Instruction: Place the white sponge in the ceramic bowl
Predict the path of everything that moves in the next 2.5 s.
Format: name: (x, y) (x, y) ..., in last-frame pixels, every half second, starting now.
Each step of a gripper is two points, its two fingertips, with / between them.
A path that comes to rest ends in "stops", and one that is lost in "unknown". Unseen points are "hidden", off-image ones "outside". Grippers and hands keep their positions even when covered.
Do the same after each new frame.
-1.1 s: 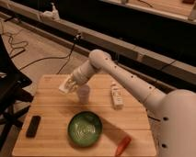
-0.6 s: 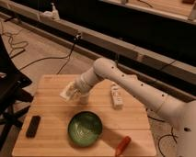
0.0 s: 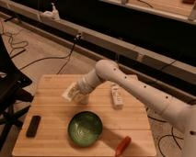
white sponge: (71, 92) (77, 101) (80, 113) (80, 116) (81, 118) (84, 122)
robot's right gripper: (72, 97)/(71, 96) (79, 106)/(78, 105) (81, 120)/(79, 118) (81, 121)/(79, 119) (83, 125)/(79, 120) (91, 134)/(79, 119)

